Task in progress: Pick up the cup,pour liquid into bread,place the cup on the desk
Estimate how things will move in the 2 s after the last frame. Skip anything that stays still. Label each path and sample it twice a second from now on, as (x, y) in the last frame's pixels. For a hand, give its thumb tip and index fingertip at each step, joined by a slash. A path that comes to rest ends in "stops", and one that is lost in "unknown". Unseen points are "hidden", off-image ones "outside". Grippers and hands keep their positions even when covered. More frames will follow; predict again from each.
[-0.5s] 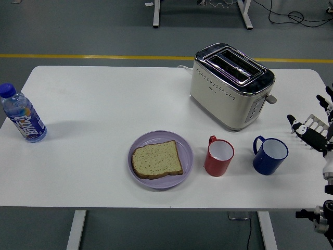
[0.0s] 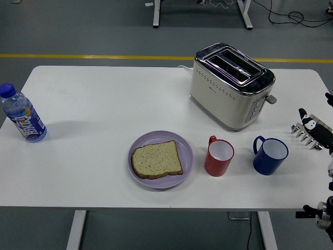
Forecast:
right robot hand: (302, 110)/(327, 95) (301, 111)/(324, 97) (309, 104)/(331, 91) (314, 102)/(332, 89) (318, 102)/(332, 89)

